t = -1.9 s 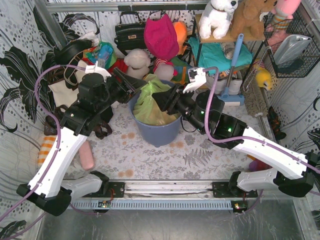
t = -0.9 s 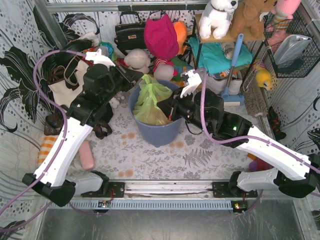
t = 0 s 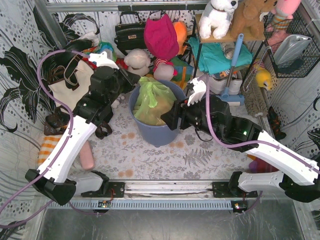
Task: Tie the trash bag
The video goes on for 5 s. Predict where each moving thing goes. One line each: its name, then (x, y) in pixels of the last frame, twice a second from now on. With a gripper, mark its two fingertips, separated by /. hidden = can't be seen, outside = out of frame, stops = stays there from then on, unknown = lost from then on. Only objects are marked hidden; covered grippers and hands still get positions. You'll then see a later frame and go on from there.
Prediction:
robot's left gripper: (138, 76)/(138, 76) (138, 75)/(138, 75) (139, 77)/(139, 77) (138, 77)/(138, 77) (138, 67)/(138, 67) (139, 75)/(139, 75) (146, 82)/(146, 82) (145, 79)/(145, 79) (146, 75)/(146, 75) (146, 65)/(146, 65) (147, 75)/(154, 78)
robot's right gripper: (162, 116)/(172, 112) (149, 100)/(161, 98) (149, 101)/(154, 101) (151, 101)/(151, 101) (162, 109)/(162, 109) (166, 119)/(172, 116) (160, 122)/(169, 104) (149, 109)/(156, 95) (147, 99)/(150, 94) (147, 98)/(147, 98) (149, 102)/(149, 102)

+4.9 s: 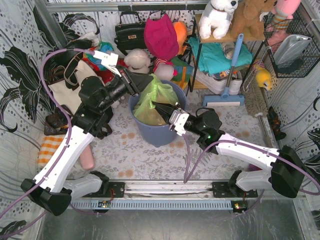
robot's left gripper: (149, 75)/(153, 76) (140, 74)/(152, 76) (145, 77)/(154, 78) (152, 71)/(152, 71) (155, 70)/(155, 70) (150, 70)/(157, 71) (147, 67)/(155, 68) (153, 72)/(153, 72) (153, 72)/(153, 72) (150, 63)/(150, 63) (152, 79)/(152, 79)
robot's right gripper: (149, 102)/(149, 102) (149, 102)/(149, 102) (149, 102)/(149, 102) (151, 104)/(151, 104) (156, 116)/(156, 116) (159, 126)/(159, 126) (160, 123)/(160, 121) (153, 118)/(160, 103) (151, 101)/(154, 96) (152, 94)/(152, 94) (162, 125)/(162, 125)

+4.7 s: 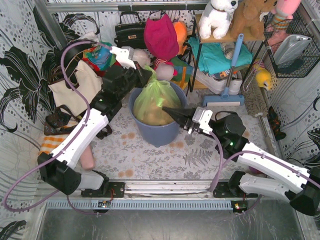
robot's left gripper: (150, 71)/(150, 71) (152, 77)/(152, 77) (153, 77)/(153, 77) (152, 77)/(152, 77) (153, 78)/(153, 78) (153, 78)/(153, 78) (153, 78)/(153, 78) (153, 79)/(153, 79) (153, 79)/(153, 79) stops
robot's right gripper: (162, 109)/(162, 109) (164, 122)/(165, 118) (158, 96)/(164, 89) (160, 83)/(166, 78) (164, 91)/(172, 85) (157, 96)/(164, 89) (156, 86)/(161, 82) (156, 80)/(160, 77) (149, 77)/(156, 72) (143, 71)/(151, 64) (141, 64)/(148, 59)

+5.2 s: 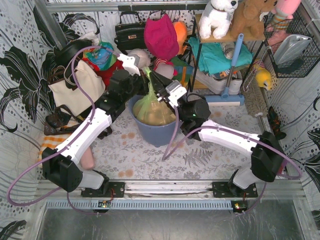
robot's left gripper: (154, 82)/(154, 82) (153, 81)/(153, 81) (152, 77)/(152, 77) (151, 64)/(151, 64) (155, 78)/(155, 78) stops
robot's right gripper: (148, 67)/(148, 67) (163, 91)/(163, 91) (158, 129)/(158, 129) (155, 138)/(155, 138) (162, 115)/(169, 112) (158, 113)/(161, 113) (157, 115)/(157, 115) (150, 115)/(150, 114) (160, 112)/(162, 112) (158, 111)/(161, 111) (156, 110)/(156, 110)

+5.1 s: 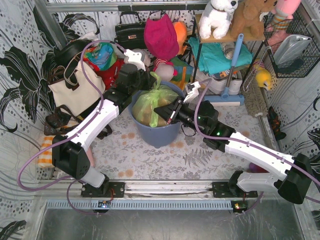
robot's left gripper: (155, 78)/(155, 78) (155, 78)/(155, 78) (155, 79)/(155, 79) (155, 78)/(155, 78) (153, 72)/(153, 72) (150, 74)/(150, 74) (151, 79)/(151, 79) (150, 77)/(150, 77) (148, 65)/(148, 65) (148, 77)/(148, 77) (149, 72)/(149, 72)
robot's right gripper: (155, 109)/(155, 109) (147, 112)/(147, 112) (149, 114)/(151, 114) (151, 114)/(151, 114) (154, 117)/(154, 117) (155, 137)/(155, 137) (156, 113)/(162, 113) (155, 114)/(155, 114) (168, 106)/(168, 106) (173, 124)/(173, 124) (168, 119)/(174, 118)

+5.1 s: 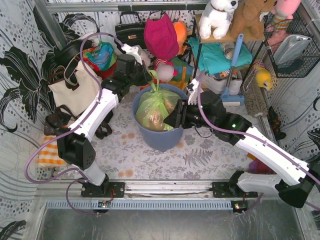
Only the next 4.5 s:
robot's left gripper: (150, 77)/(150, 77) (149, 75)/(149, 75) (147, 72)/(147, 72) (149, 73)/(149, 73) (163, 73)/(163, 73) (164, 77)/(164, 77) (154, 71)/(161, 78) (113, 88)/(131, 85) (98, 120)/(114, 113) (98, 120)/(114, 115)
robot's right gripper: (164, 121)/(171, 120) (166, 114)/(166, 114) (174, 124)/(174, 124) (172, 120)/(172, 120) (164, 90)/(164, 90) (167, 66)/(167, 66) (175, 71)/(177, 71) (197, 92)/(218, 92) (226, 121)/(244, 124) (231, 126)/(248, 131)

